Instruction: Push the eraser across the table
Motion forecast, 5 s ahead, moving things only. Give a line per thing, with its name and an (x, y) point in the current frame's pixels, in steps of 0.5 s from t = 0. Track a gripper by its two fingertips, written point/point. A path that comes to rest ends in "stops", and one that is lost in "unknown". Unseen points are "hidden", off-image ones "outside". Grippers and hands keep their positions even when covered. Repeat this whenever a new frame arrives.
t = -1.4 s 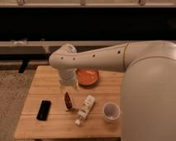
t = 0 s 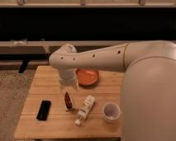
robot's right gripper: (61, 92)/(79, 90) (61, 92)/(79, 90) (61, 92)/(78, 90) (45, 100)/(64, 95) (25, 113)/(45, 104) (29, 121)/(44, 114) (36, 119)/(39, 118) (36, 121)/(39, 119) (35, 123)/(38, 121) (36, 124)/(39, 122) (36, 125)/(39, 123)

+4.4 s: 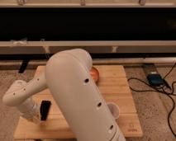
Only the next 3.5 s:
black eraser: (44, 110) (44, 110) (46, 109) (51, 101) (56, 94) hidden hidden hidden
robot's right gripper: (36, 123)/(38, 122) (36, 124)/(39, 122) (37, 123)/(40, 121) (42, 112)/(45, 111) (48, 104)/(51, 103) (50, 102)/(52, 101) (54, 93)/(56, 92) (59, 84)/(61, 83)

